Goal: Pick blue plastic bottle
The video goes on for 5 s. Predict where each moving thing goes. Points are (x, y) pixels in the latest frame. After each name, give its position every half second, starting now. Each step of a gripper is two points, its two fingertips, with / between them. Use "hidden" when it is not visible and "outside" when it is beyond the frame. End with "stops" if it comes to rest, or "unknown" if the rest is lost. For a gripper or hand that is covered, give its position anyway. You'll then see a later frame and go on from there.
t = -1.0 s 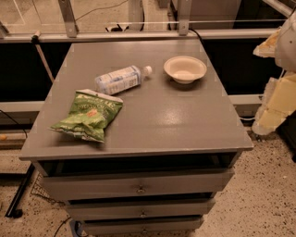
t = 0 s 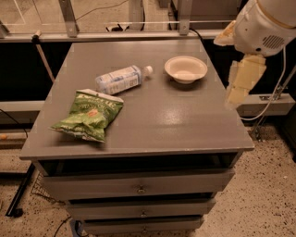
robot gripper: (230, 107)/(215, 43) (211, 97)/(194, 40) (203, 92)/(184, 38) (175, 86)/(152, 38) (160, 85)/(134, 41) (151, 86)/(123, 44) (142, 87)/(112, 48) (135, 91)/(106, 56) (129, 95)/(99, 63) (123, 93)/(100, 66) (116, 90)/(104, 72)

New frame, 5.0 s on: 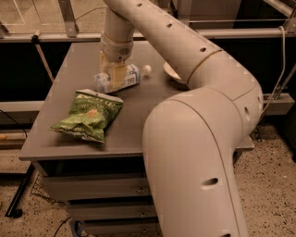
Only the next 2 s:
clear plastic bottle with blue label: (121, 79) (119, 78) (118, 73) (118, 66) (117, 59)
robot gripper: (116, 90)/(104, 72) (115, 90)/(103, 72) (114, 87)/(102, 68) (113, 81)/(101, 62) (112, 75)/(100, 57)

